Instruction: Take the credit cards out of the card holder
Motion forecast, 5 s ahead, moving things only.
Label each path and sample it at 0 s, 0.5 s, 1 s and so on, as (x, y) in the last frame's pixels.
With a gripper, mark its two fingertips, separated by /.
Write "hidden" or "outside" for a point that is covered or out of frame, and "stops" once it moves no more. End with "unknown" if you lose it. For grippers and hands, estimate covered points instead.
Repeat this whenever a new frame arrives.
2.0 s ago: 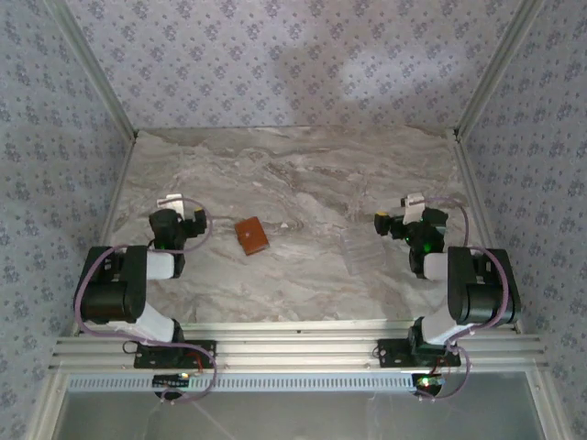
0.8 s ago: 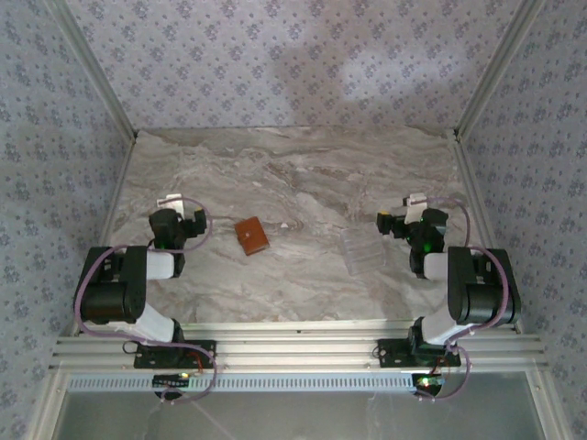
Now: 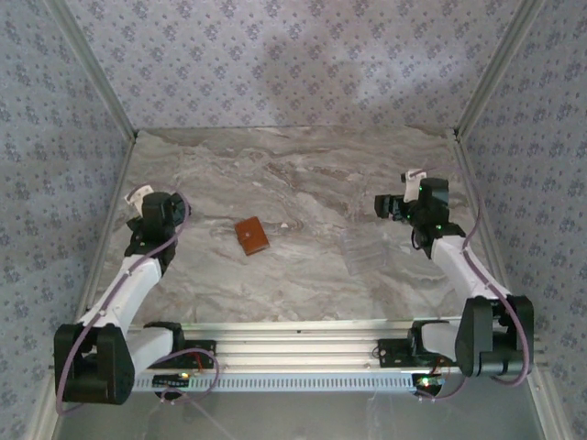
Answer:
clear acrylic card stand: (363, 250) (363, 250) (363, 250) (363, 250) (363, 250) (363, 249) (353, 234) (316, 202) (309, 201) stops
robot's left gripper: (143, 216)/(173, 198) (161, 199)/(191, 183) (174, 209)/(205, 199) (184, 214)/(215, 204) (186, 220)/(216, 209) (188, 220)/(218, 210) (188, 222)/(219, 211) (187, 227)/(217, 217) (189, 236)/(219, 223) (190, 238)/(220, 225) (203, 232)/(232, 221)
robot's right gripper: (380, 198)/(410, 196) (375, 217)/(400, 218) (376, 238)/(394, 239) (372, 226)/(381, 226) (373, 227)/(379, 227) (374, 227)/(377, 227) (366, 214)/(366, 214) (331, 185)/(331, 185) (321, 182)/(321, 182) (319, 185)/(323, 185) (319, 175)/(326, 176)

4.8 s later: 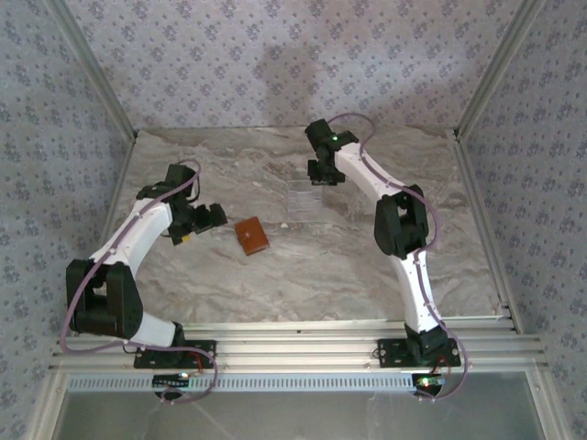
brown leather card holder: (251, 236) (251, 236) (251, 236) (253, 238) (266, 253) (293, 261) (304, 260) stops
robot's left gripper: (191, 237)/(220, 224) (220, 233)/(250, 222) (237, 240)/(266, 229) (239, 243)/(263, 235) (255, 256)/(279, 252) (285, 264)/(309, 264) (289, 263)/(319, 262) (280, 242)/(312, 241) (275, 224)/(299, 236) (277, 217)/(291, 223) (292, 237)/(299, 247)
robot's right gripper: (319, 182)/(326, 182) (322, 169)/(329, 169) (340, 171)/(348, 172) (344, 172)/(353, 172) (350, 181)/(359, 181) (351, 187)/(361, 187) (352, 192)/(363, 193) (348, 203)/(363, 207) (320, 241)/(333, 245) (311, 253)/(321, 257) (309, 257)/(318, 261)

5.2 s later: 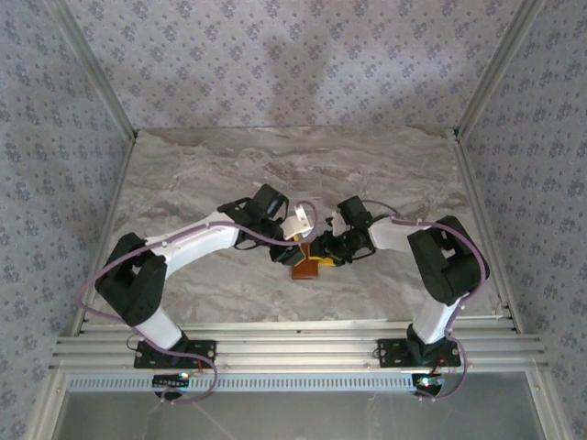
robot's left gripper: (298, 246)/(303, 257) (298, 254)/(301, 265) (300, 257)/(302, 268) (301, 257)/(302, 263) (301, 259)/(301, 259) (295, 260)/(295, 260) (283, 245)/(291, 252) (270, 228)/(286, 229) (291, 253)/(305, 254) (293, 257)/(297, 258) (285, 259)/(286, 259)
robot's right gripper: (309, 257)/(318, 261) (310, 258)/(319, 262) (311, 258)/(319, 262) (312, 258)/(319, 261) (313, 258)/(318, 261) (313, 259)/(319, 261) (316, 257)/(324, 261) (326, 244)/(335, 249) (337, 243)/(346, 248) (338, 244)/(347, 249) (322, 244)/(335, 248)

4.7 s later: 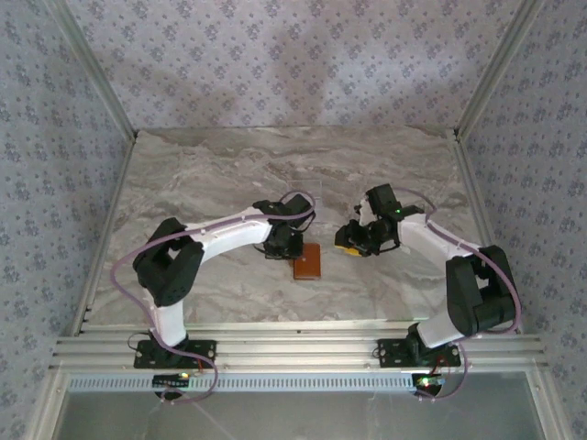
robot's left gripper: (288, 256)/(290, 256) (284, 259)/(285, 259) (281, 260)/(282, 260) (279, 264)/(279, 264) (279, 264)/(279, 263) (279, 264)/(279, 264) (278, 264)/(279, 264) (278, 264)/(278, 264) (273, 254)/(274, 254) (280, 245)/(281, 244) (291, 243)/(291, 243)
robot's right gripper: (336, 245)/(345, 250) (312, 247)/(329, 249) (294, 251)/(323, 250) (297, 260)/(325, 258) (303, 254)/(329, 252) (302, 254)/(331, 253) (296, 261)/(324, 258) (305, 255)/(332, 253) (322, 258)/(338, 258) (323, 261)/(340, 262) (334, 255)/(354, 258)

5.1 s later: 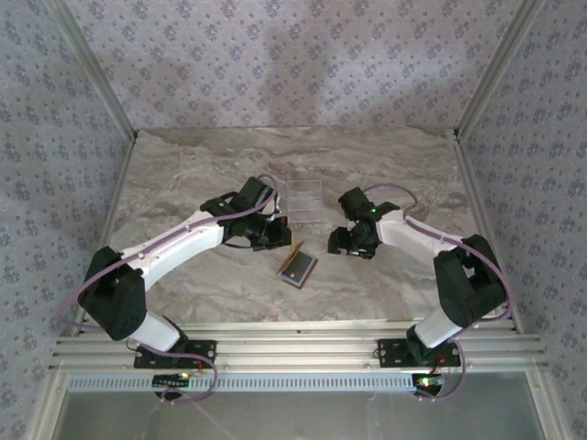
brown leather card holder: (298, 267) (297, 267) (291, 265) (286, 265) (289, 267) (295, 266) (302, 266) stops
robot's left gripper: (290, 243)/(290, 243) (278, 244)/(279, 244) (251, 250)/(252, 250) (243, 274)/(243, 274) (260, 269)/(261, 269) (264, 266)/(270, 265) (265, 247)/(271, 246) (281, 253)/(284, 252) (288, 249)/(291, 248) (282, 262)/(282, 262) (283, 263)/(284, 263)
robot's right gripper: (334, 251)/(354, 254) (309, 258)/(327, 261) (301, 265)/(319, 268) (301, 256)/(320, 257) (290, 242)/(303, 243) (289, 262)/(294, 263) (289, 265)/(294, 266) (304, 251)/(311, 253) (320, 261)/(333, 262) (326, 266)/(336, 267) (326, 267)/(334, 268)

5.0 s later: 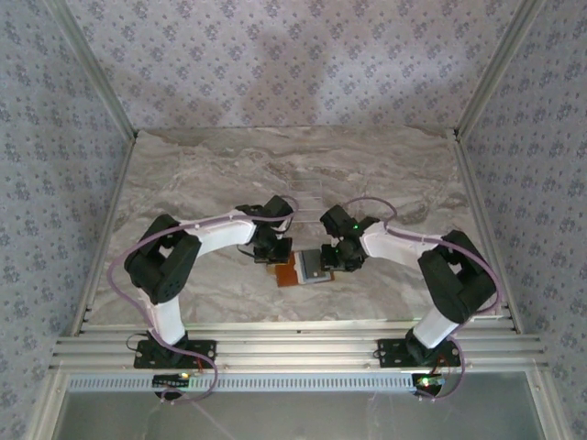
robot's left gripper: (283, 263)/(284, 263) (294, 260)/(295, 260) (298, 257)/(298, 257) (295, 270)/(296, 270) (293, 269)/(293, 269) (289, 259)/(289, 259) (297, 236)/(301, 235) (304, 251)/(308, 251) (293, 265)/(297, 264) (301, 259)/(305, 258) (304, 261)/(308, 259)
robot's right gripper: (326, 268)/(334, 268) (334, 271)/(345, 272) (323, 256)/(339, 257) (318, 263)/(336, 264) (315, 267)/(332, 268) (310, 269)/(326, 271) (314, 266)/(331, 268) stops

